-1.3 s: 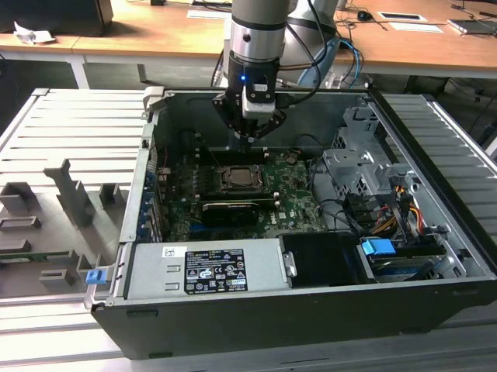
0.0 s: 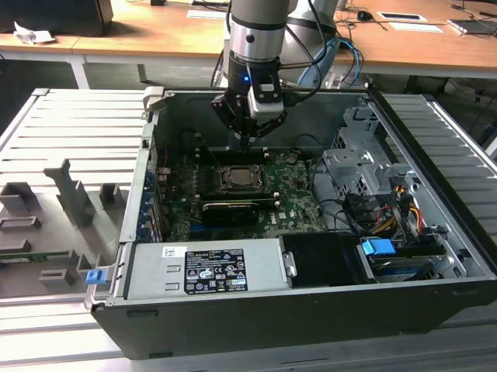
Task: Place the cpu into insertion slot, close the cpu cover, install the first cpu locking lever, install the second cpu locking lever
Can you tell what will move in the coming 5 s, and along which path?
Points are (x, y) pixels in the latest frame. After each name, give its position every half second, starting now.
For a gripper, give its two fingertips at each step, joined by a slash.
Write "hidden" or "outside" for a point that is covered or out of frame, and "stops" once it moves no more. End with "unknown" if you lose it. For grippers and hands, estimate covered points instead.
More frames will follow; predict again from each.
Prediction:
gripper: (245, 153)/(244, 153) (245, 153)/(244, 153) (245, 153)/(245, 153) (245, 153)/(245, 153) (245, 153)/(245, 153) (239, 153)/(239, 153) (237, 155)/(237, 155) (225, 155)/(225, 155) (209, 156)/(209, 156) (196, 157)/(196, 157) (196, 155)/(196, 155)

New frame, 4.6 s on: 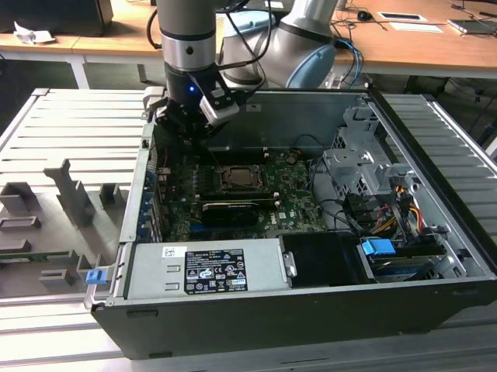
metal cpu locking lever: (209, 151) (209, 151) (213, 150) (219, 149) (224, 150) (232, 155) (237, 159) stops
gripper: (196, 157)/(195, 157) (197, 154)/(197, 154) (204, 153)/(204, 153) (214, 153)/(214, 153) (223, 155)/(223, 155) (235, 157)/(235, 157) (235, 158)/(235, 158) (235, 158)/(235, 158) (235, 158)/(235, 158) (238, 159)/(237, 159) (239, 161)/(239, 161)

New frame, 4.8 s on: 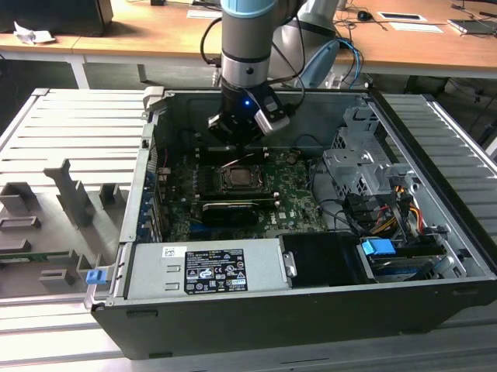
gripper: (239, 160)/(238, 160) (241, 161)/(240, 161) (244, 161)/(243, 161) (245, 162)/(245, 162) stops

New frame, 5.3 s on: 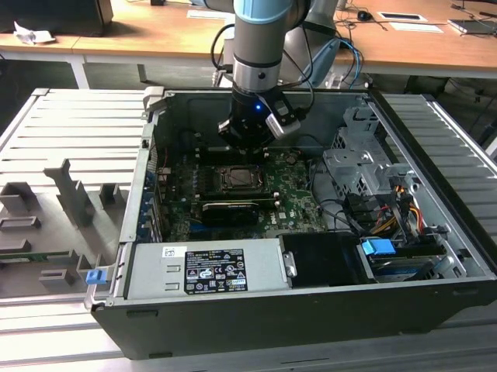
gripper: (248, 164)/(247, 164) (248, 165)/(247, 165) (248, 166)/(248, 166) (248, 164)/(248, 164) (248, 164)/(248, 164) (249, 169)/(249, 169) (250, 167)/(249, 167) (250, 167)/(250, 167) (251, 174)/(251, 174) (251, 180)/(251, 180) (252, 184)/(251, 184)

